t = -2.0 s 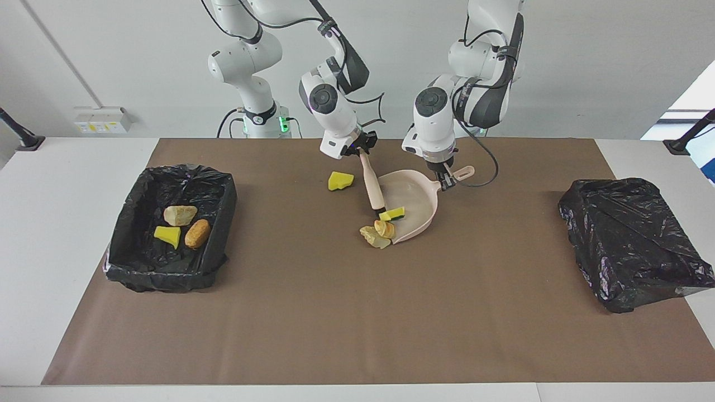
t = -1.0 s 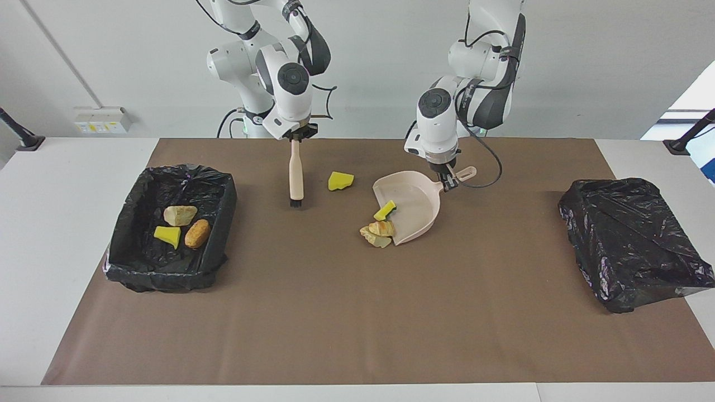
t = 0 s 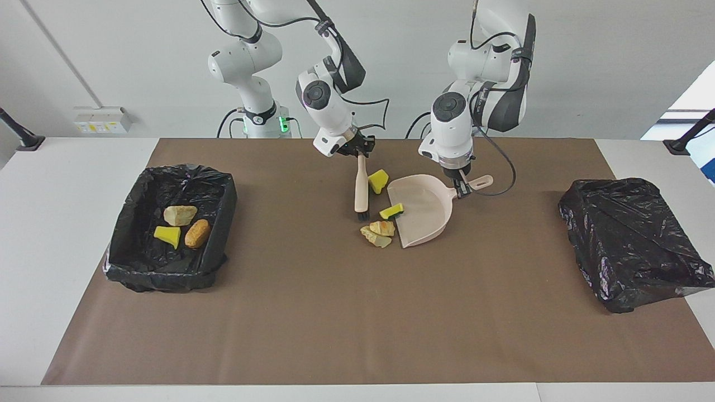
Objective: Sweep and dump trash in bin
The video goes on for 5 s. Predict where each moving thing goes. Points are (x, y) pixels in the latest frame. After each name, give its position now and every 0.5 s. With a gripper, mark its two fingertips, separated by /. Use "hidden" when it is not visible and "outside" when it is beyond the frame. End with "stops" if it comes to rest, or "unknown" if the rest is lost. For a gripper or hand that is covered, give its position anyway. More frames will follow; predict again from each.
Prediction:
beige hand brush: (362, 185) (350, 178) (341, 164) (361, 179) (368, 184) (349, 194) (338, 214) (357, 220) (389, 200) (402, 188) (384, 172)
pale pink dustpan: (425, 207) (425, 207) (425, 208) (427, 205) (428, 205) (429, 205) (430, 203) (433, 203) (437, 203) stops
yellow sponge piece: (379, 181) (378, 182) (378, 182) (378, 182) (383, 184) (405, 190) (419, 192) (422, 190) (428, 189) stops
yellow sponge piece: (391, 211) (392, 212) (392, 212) (393, 210) (395, 210) (405, 216) (412, 219) (419, 217) (434, 215) (444, 213) (445, 214)
small golden croissant: (382, 228) (386, 231) (389, 232) (388, 231) (388, 231) (389, 232) (390, 232) (400, 228) (417, 225) (425, 228) (425, 231)
pale beige food lump: (375, 238) (374, 237) (373, 237) (373, 237) (373, 237) (374, 237) (374, 237) (387, 228) (413, 214) (427, 209) (425, 214)
robot's left gripper: (458, 190)/(461, 198) (458, 190)/(461, 199) (458, 192)/(462, 200) (460, 192)/(463, 200) (462, 192)/(464, 200) (462, 191)/(465, 199) (464, 190)/(466, 198) (467, 189)/(470, 197) (471, 189)/(474, 198) stops
robot's right gripper: (360, 157)/(368, 156) (367, 156)/(374, 154) (344, 132)/(352, 133) (368, 150)/(375, 151) (385, 164)/(392, 163) (356, 158)/(364, 156) (299, 195)/(307, 193) (336, 195)/(342, 191) (364, 169)/(371, 165) (385, 164)/(391, 160) (365, 145)/(373, 141)

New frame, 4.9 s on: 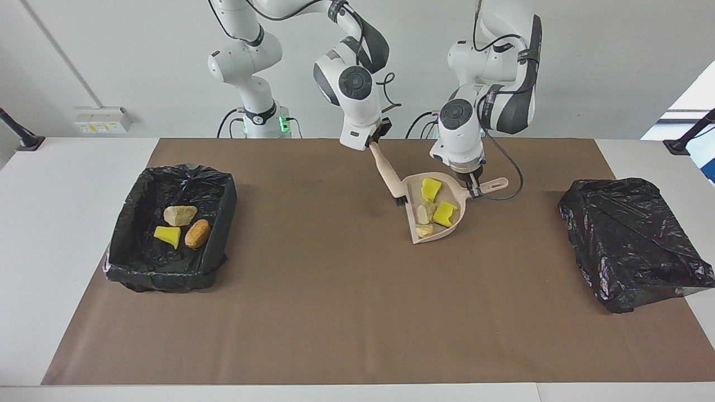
beige hand brush: (387, 172) (360, 173) (347, 168) (353, 168) (357, 170) stops
pale pink dustpan: (439, 204) (448, 210) (495, 209) (583, 198) (639, 193) (661, 205) (680, 219) (689, 214) (697, 206) (699, 203) (708, 199)
yellow sponge piece: (430, 189) (440, 193) (484, 189) (565, 179) (618, 174) (642, 185) (666, 198) (672, 192) (669, 186) (664, 183) (629, 205)
yellow sponge piece: (445, 213) (457, 218) (509, 219) (600, 207) (658, 200) (682, 212) (700, 227) (688, 229) (661, 232) (645, 236) (651, 242)
small golden croissant: (425, 230) (437, 236) (492, 236) (589, 224) (651, 218) (669, 229) (676, 243) (659, 240) (631, 234) (614, 232) (613, 235)
pale beige food lump: (425, 213) (437, 218) (487, 216) (578, 204) (637, 199) (656, 210) (670, 225) (662, 222) (642, 219) (631, 218) (632, 219)
robot's left gripper: (472, 190)/(475, 198) (485, 196)/(488, 204) (542, 191)/(548, 200) (631, 173)/(640, 183) (708, 174)/outside outside outside outside outside outside outside
robot's right gripper: (370, 145)/(377, 142) (341, 144)/(348, 142) (344, 134)/(352, 134) (351, 137)/(358, 137) (354, 144)/(361, 144) (355, 146)/(363, 146) (346, 148)/(371, 147) (330, 168)/(358, 168) (287, 190)/(318, 192) (238, 180)/(273, 184) (192, 141)/(230, 145)

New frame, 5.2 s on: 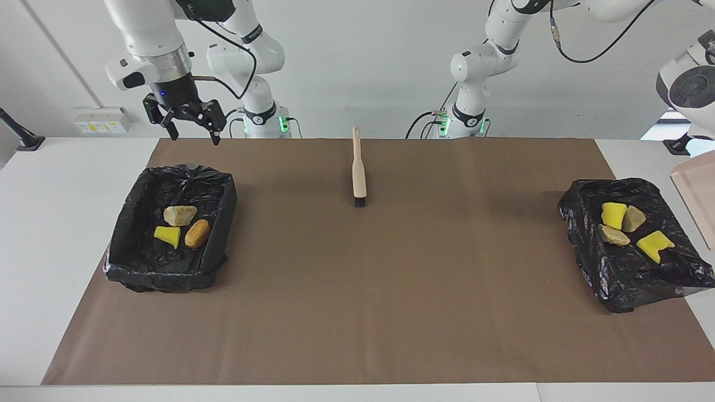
pale pink dustpan: (713, 198) (664, 224) (543, 256) (432, 266) (373, 274) (364, 275) stops
robot's left gripper: outside outside (590, 224)/(599, 234) (462, 230)/(471, 238) (376, 233)/(386, 236) (358, 237)/(369, 237) (352, 236)/(372, 236) (365, 225)/(398, 228) (461, 188)/(498, 194) (530, 142)/(572, 150) (539, 132)/(581, 140)
robot's right gripper: (177, 138)/(216, 143) (164, 143)/(204, 144) (159, 143)/(199, 144) (159, 145)/(200, 143) (158, 144)/(199, 143) (150, 124)/(192, 123) stops

